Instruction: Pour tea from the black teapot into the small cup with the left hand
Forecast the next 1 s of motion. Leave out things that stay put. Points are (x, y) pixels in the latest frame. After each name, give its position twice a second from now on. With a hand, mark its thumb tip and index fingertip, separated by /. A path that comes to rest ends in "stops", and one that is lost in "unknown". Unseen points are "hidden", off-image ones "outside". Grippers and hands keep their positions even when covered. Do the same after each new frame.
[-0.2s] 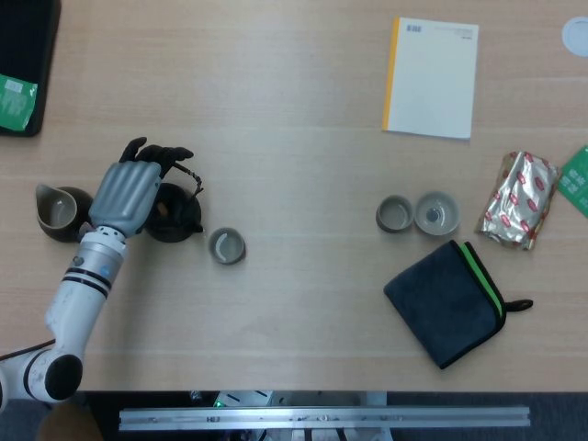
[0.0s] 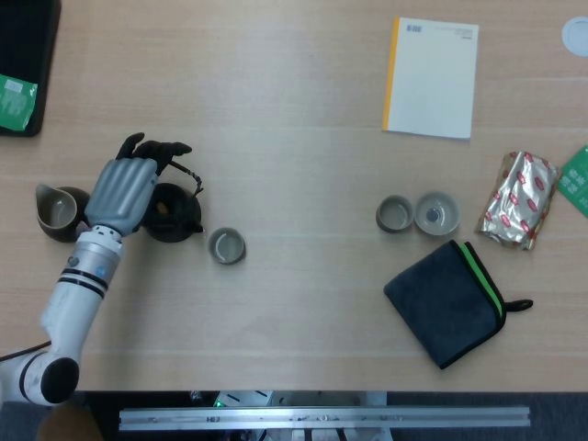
five-fingered robot left hand: (190, 198)/(190, 149) (146, 194)/(155, 133) (62, 232)/(57, 174)

